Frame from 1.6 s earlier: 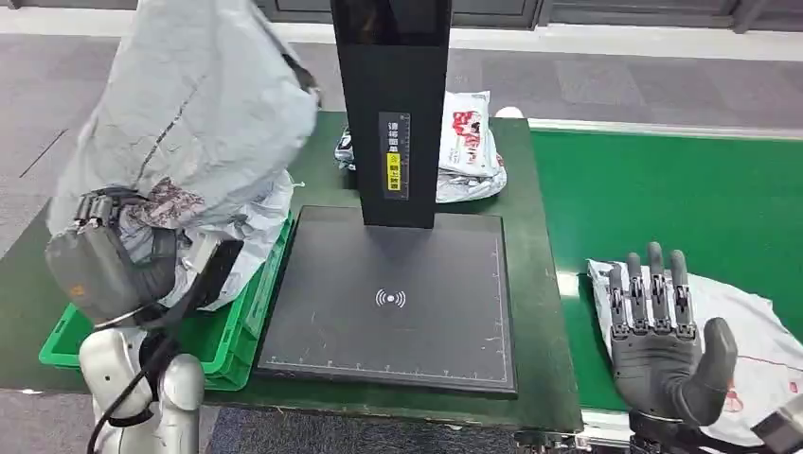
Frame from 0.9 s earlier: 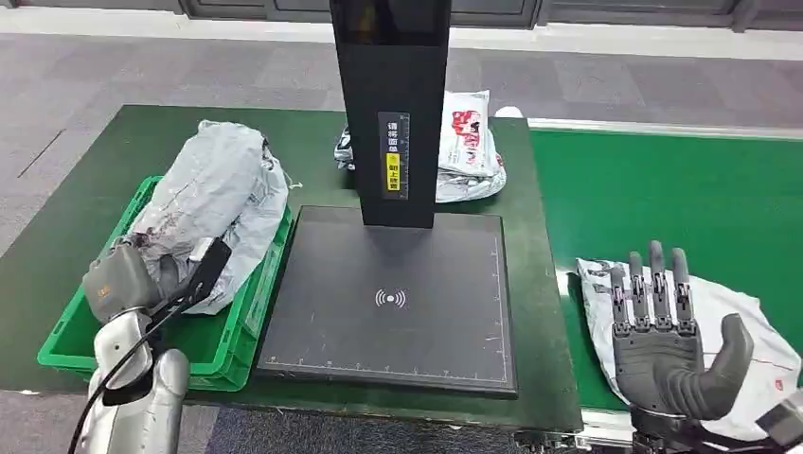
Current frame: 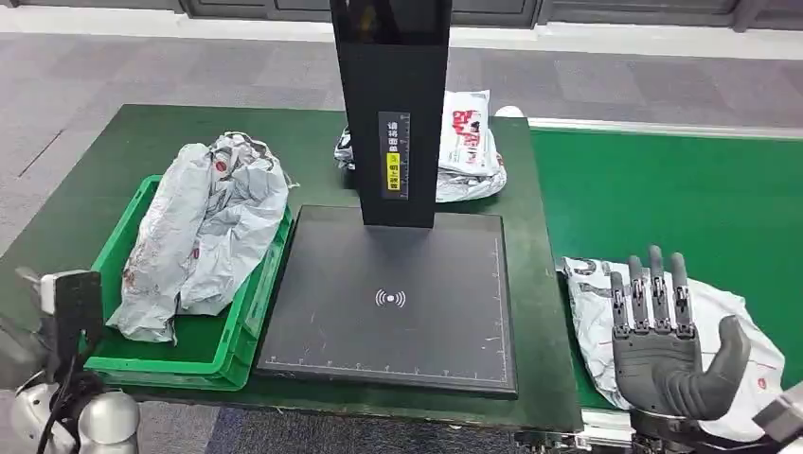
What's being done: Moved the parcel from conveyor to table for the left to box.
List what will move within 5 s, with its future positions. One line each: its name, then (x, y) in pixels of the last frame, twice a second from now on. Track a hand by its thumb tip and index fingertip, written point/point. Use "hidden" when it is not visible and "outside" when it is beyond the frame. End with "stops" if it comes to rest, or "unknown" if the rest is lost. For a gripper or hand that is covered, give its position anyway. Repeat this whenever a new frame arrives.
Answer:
white parcel with red print: (673, 347) (664, 346) (658, 344) (654, 342) (644, 337) (627, 327) (625, 317) (626, 293) (547, 260) (455, 237) (361, 272)
left robot hand: (69, 295)/(21, 271) (123, 248)/(13, 192) (317, 272)/(277, 203) (358, 281)/(327, 209) (369, 277)/(342, 207) (370, 282)/(342, 213) (361, 289)/(331, 221) (352, 296)/(322, 228) (353, 296)/(324, 228) (359, 283)/(329, 215) (355, 279)/(323, 215)
right robot hand: (729, 319)/(678, 255) (738, 329)/(706, 273) (786, 357)/(801, 365) (762, 384)/(797, 395) (681, 381)/(716, 359) (610, 347)/(638, 342) (607, 307)/(628, 322) (626, 251)/(620, 288) (600, 208)/(600, 245) (475, 165)/(485, 203) (350, 211)/(366, 239)

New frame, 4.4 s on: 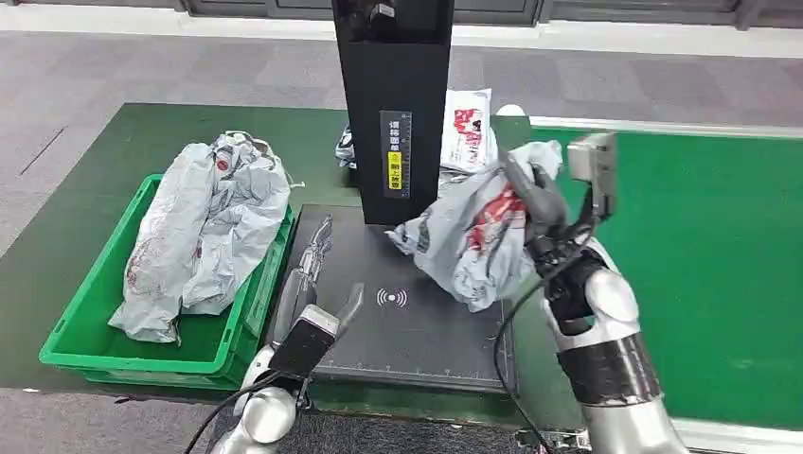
white parcel with red print: (479, 228) (359, 270) (371, 280) (381, 282) (393, 283) (394, 282) (404, 281) (374, 257) (316, 218) (211, 166) (174, 156)
left robot hand: (360, 285)/(330, 216) (356, 278)/(325, 214) (351, 281)/(317, 217) (346, 287)/(314, 225) (356, 309)/(343, 246) (400, 325)/(396, 266) (427, 312)/(424, 274) (381, 287)/(364, 252) (294, 257)/(261, 213) (195, 214)/(136, 153) (175, 203)/(117, 141)
right robot hand: (506, 155)/(514, 196) (353, 202)/(368, 235) (338, 250)/(359, 255) (410, 263)/(433, 241) (486, 188)/(482, 209) (553, 187)/(517, 168) (600, 208)/(545, 161) (616, 234)/(566, 180) (629, 263)/(590, 201) (607, 276)/(589, 206) (606, 282)/(596, 211)

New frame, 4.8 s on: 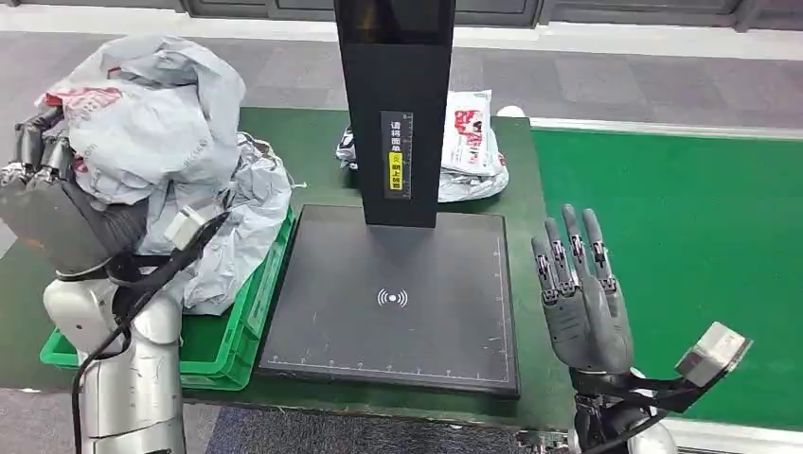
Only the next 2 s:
white parcel with red print: (148, 135) (212, 188) (243, 223) (231, 232) (230, 240)
left robot hand: (136, 188)/(62, 117) (234, 227)/(200, 178) (282, 251)/(264, 213) (221, 236)/(174, 192) (115, 192)/(23, 144)
right robot hand: (595, 283)/(588, 209) (623, 281)/(607, 213) (650, 280)/(617, 219) (665, 285)/(615, 230) (665, 300)/(612, 243)

